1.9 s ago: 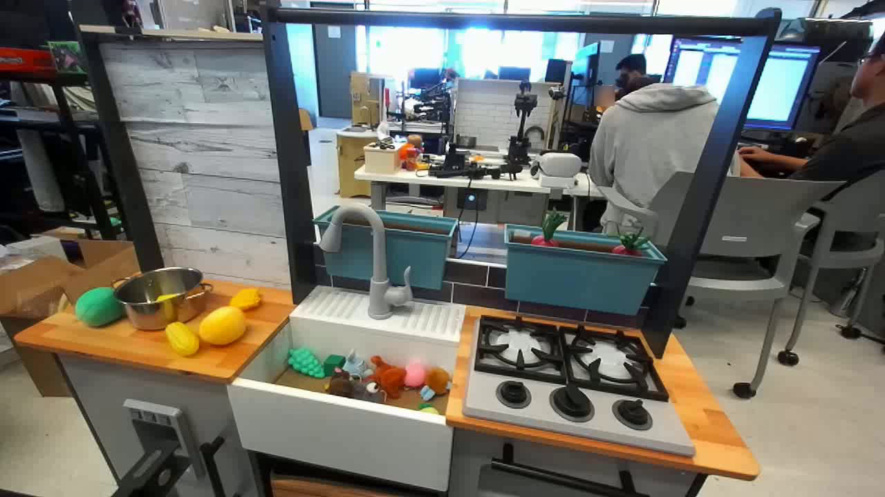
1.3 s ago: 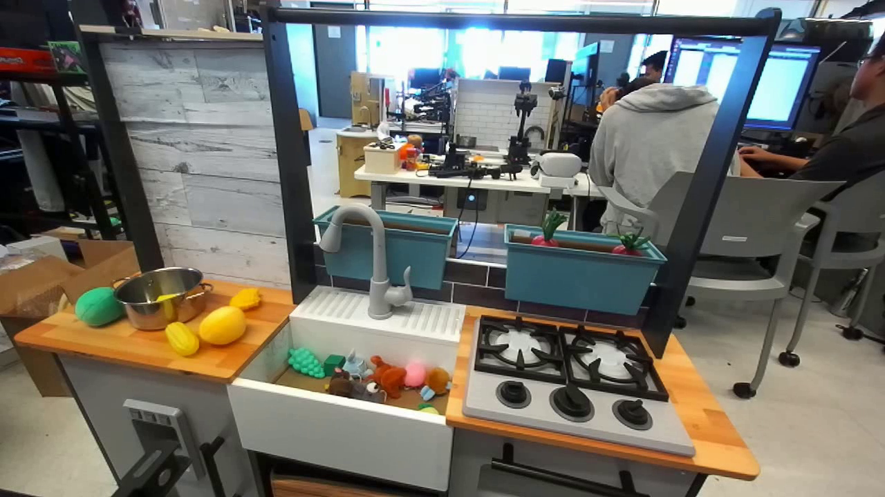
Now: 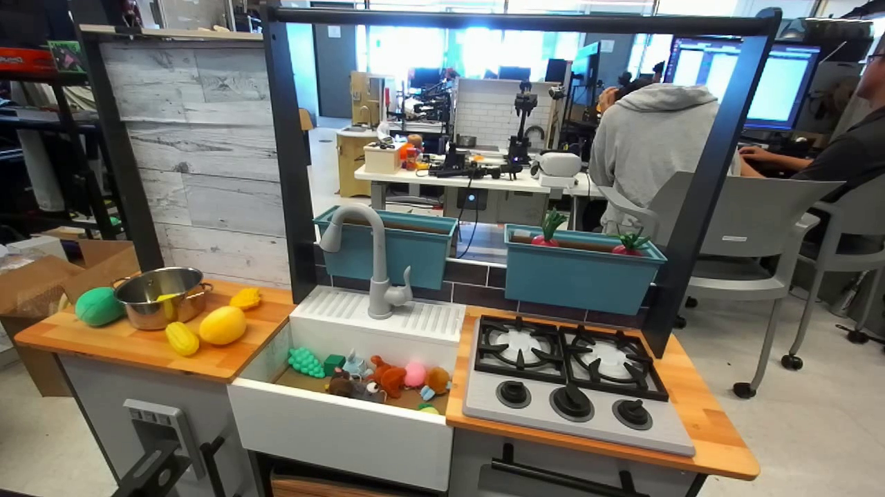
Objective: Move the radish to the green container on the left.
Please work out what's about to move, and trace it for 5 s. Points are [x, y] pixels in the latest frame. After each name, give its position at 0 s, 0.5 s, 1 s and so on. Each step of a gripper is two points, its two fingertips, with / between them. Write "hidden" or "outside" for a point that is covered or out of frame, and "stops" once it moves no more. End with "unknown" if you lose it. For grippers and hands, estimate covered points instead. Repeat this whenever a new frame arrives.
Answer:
gripper: outside [102, 94]/[59, 144] [259, 160]/[239, 200] [375, 269]/[360, 265] [455, 274]/[446, 255] [510, 241]/[504, 217] [550, 252]/[547, 225] [550, 281]/[549, 248] [534, 279]/[528, 248] [536, 272]/[527, 246] [528, 264]/[516, 242]

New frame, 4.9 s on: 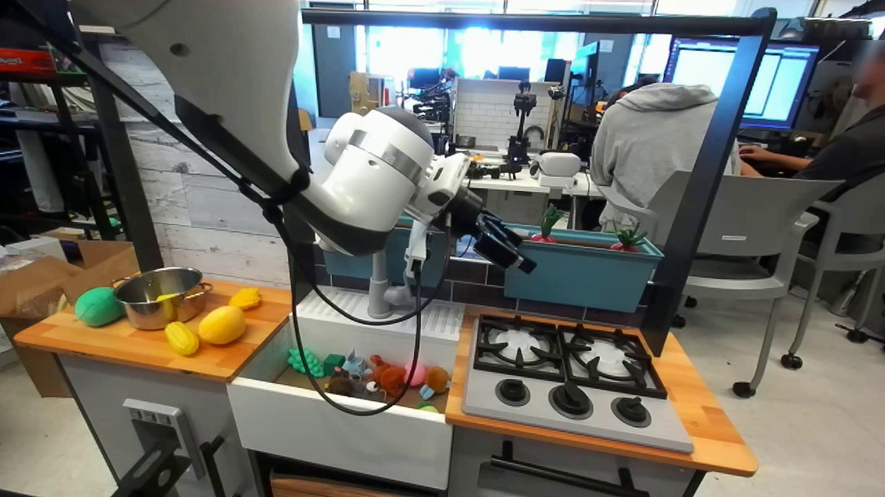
gripper: [531, 265]/[519, 243] [500, 248]/[487, 227] [513, 222]/[500, 196] [561, 199]/[540, 170] [610, 211]/[590, 181] [598, 229]/[584, 199] [583, 229]/[568, 197] [569, 226]/[555, 190] [565, 231]/[552, 195] [572, 226]/[564, 201] [574, 224]/[567, 199]

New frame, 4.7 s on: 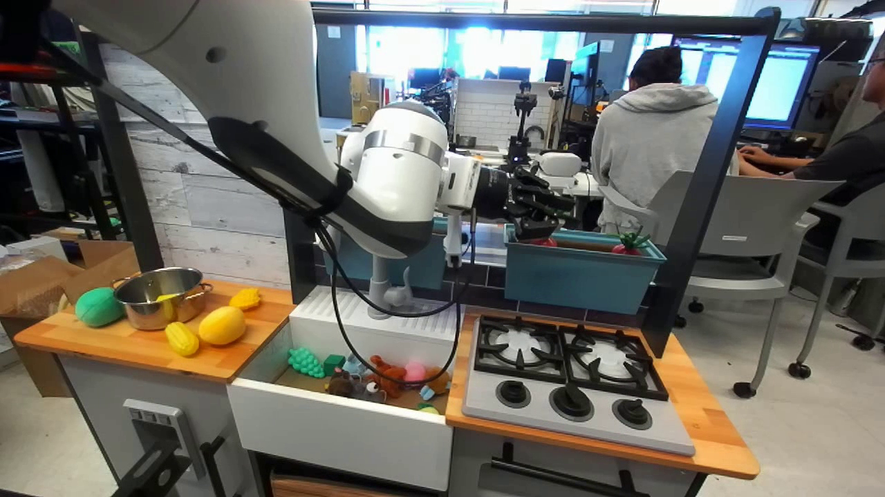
red toy radish with green leaves: [546, 239] [546, 239] [546, 239] [546, 239] [546, 240] [561, 210] [578, 175] [531, 180] [484, 170] [454, 154] [435, 158]
gripper: [575, 221]/[570, 204] [569, 226]/[560, 191] [553, 222]/[537, 186] [552, 224]/[539, 195] [554, 217]/[550, 209] [572, 204]/[572, 202] [598, 134]/[597, 132] [538, 149]/[537, 148] [489, 141]/[489, 139] [460, 127]/[459, 125] [439, 133]/[438, 132]

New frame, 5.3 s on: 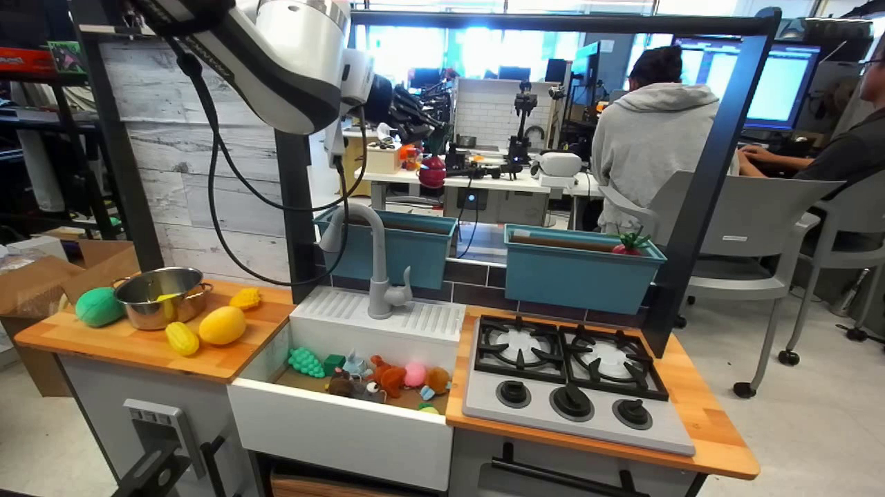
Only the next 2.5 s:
red toy radish with green leaves: [433, 160] [429, 164] [415, 173] [422, 171] [435, 170] [435, 180]
gripper: [440, 132]/[439, 130] [436, 129]/[435, 127] [414, 137]/[413, 136] [423, 133]/[422, 132] [438, 131]/[437, 130] [437, 146]/[436, 145]

